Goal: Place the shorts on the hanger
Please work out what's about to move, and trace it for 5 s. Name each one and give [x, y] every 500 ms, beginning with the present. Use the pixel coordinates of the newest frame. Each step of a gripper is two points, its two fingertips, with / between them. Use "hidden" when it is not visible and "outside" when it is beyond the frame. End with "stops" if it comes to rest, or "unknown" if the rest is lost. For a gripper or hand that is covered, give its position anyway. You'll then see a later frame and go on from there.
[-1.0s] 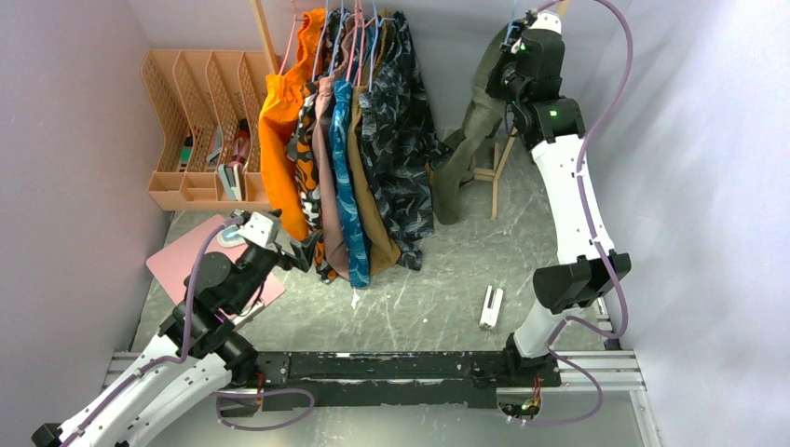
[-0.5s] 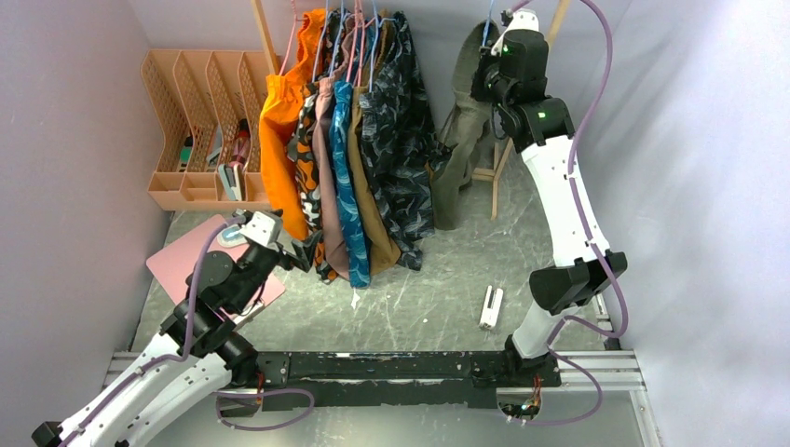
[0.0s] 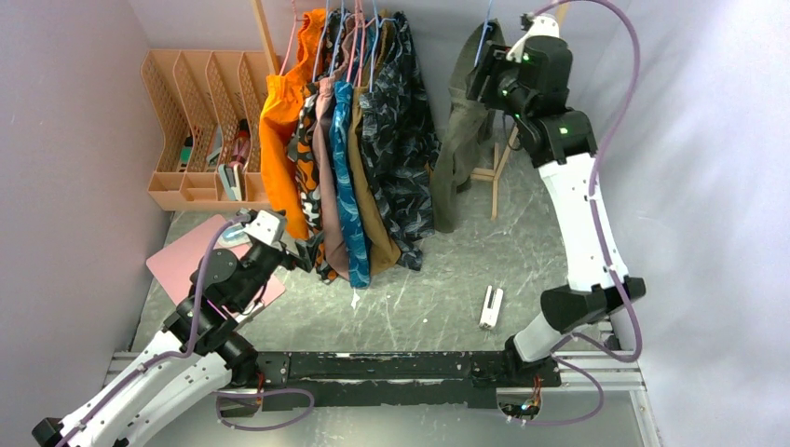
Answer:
robot's left gripper: [287, 211]/[323, 231] [290, 212]/[325, 232] [292, 213]/[327, 232] [292, 213]/[326, 232] [292, 213]/[327, 233] [292, 214]/[327, 233] [293, 214]/[327, 233] [293, 214]/[328, 234] [323, 170]/[356, 195] [406, 151]/[433, 178] [412, 159]/[441, 175]
robot's right gripper: [468, 78]/[494, 83] [514, 100]/[529, 118] [504, 95]/[513, 116] [495, 96]/[500, 113] [493, 96]/[493, 96] [496, 67]/[496, 68] [487, 72]/[491, 79] [483, 85]/[505, 105] [470, 121]/[497, 134] [484, 147]/[513, 158] [498, 168]/[527, 180]

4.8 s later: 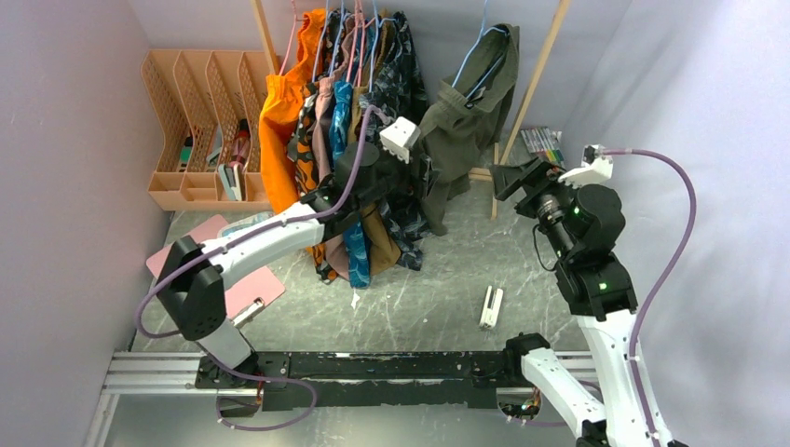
robot's left gripper: [414, 154]/[442, 173] [416, 174]/[445, 186] [420, 199]/[432, 202] [446, 204]/[447, 205] [437, 235]/[455, 244] [387, 235]/[417, 254] [317, 233]/[352, 245] [307, 240]/[341, 255] [257, 132]/[295, 132] [234, 213]/[271, 206] [217, 222]/[255, 210]
robot's right gripper: [494, 165]/[522, 178] [499, 176]/[529, 187] [501, 181]/[532, 192] [514, 175]/[547, 187] [511, 179]/[544, 190] [506, 179]/[541, 191] [520, 205]/[551, 230] [519, 206]/[550, 231] [505, 196]/[539, 216] [459, 183]/[491, 189] [447, 171]/[477, 180]

